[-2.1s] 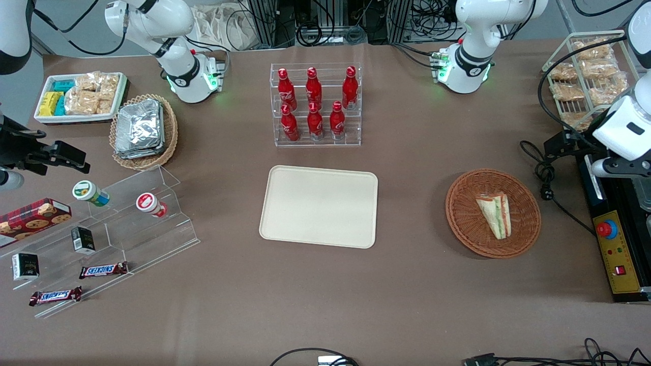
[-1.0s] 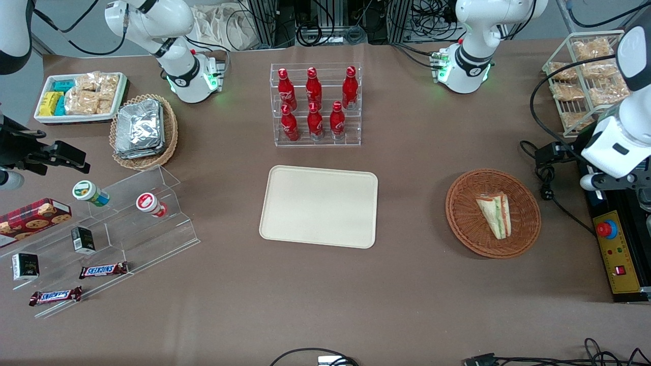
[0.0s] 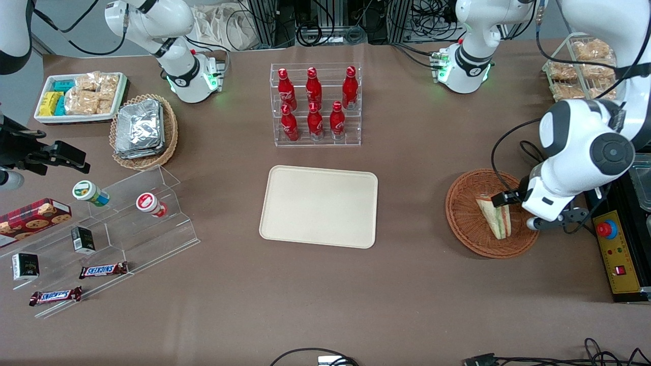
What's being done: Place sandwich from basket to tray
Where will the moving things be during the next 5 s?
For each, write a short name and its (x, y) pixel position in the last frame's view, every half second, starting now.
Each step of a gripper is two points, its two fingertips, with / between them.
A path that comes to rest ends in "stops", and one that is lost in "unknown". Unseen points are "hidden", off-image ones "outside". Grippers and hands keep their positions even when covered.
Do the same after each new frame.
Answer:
wrapped triangular sandwich: (495, 215) (495, 215) (495, 215) (495, 215) (495, 215) (499, 216) (509, 218) (491, 220) (452, 221) (409, 222) (377, 224)
gripper: (497, 203)/(528, 196) (487, 211)/(515, 204) (485, 211)/(513, 203) (486, 214)/(512, 206) (484, 213)/(507, 206) (491, 211)/(498, 209) (505, 210)/(510, 209) (495, 210)/(500, 210) (446, 214)/(452, 214) (400, 213)/(405, 213) (373, 219)/(378, 219)

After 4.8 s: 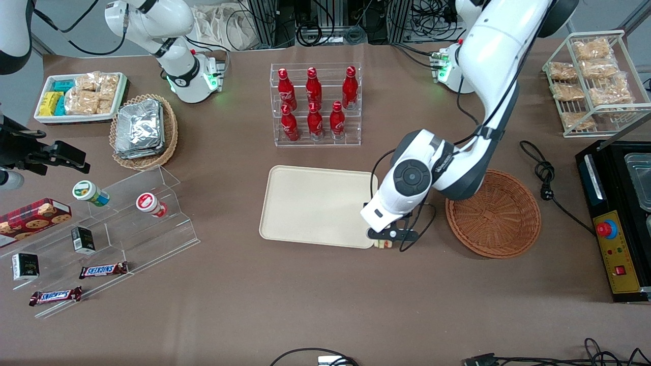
wrapped triangular sandwich: (384, 223) (369, 225) (357, 219) stops
gripper: (380, 216)/(385, 217) (366, 222)/(371, 222) (355, 215)/(360, 216) (354, 212)/(358, 212) (355, 210)/(360, 210) (350, 208)/(366, 209) (350, 210)/(379, 212) (387, 204)/(421, 203) (455, 178)/(494, 175) (483, 165)/(524, 164) (486, 162)/(527, 164)

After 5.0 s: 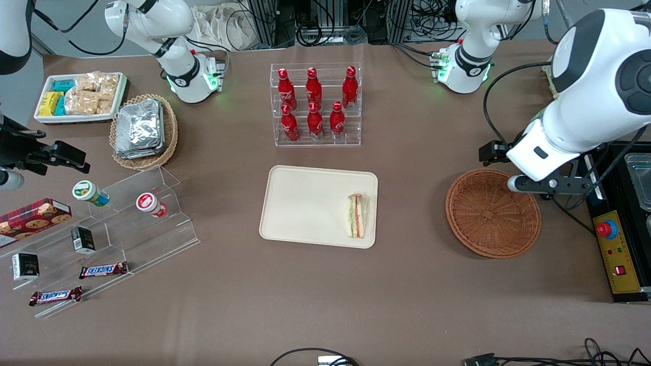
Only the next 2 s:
gripper: (486, 162)/(527, 164) (518, 151)/(560, 154) (521, 142)/(562, 147) (520, 147)/(562, 152) (521, 150)/(562, 155)

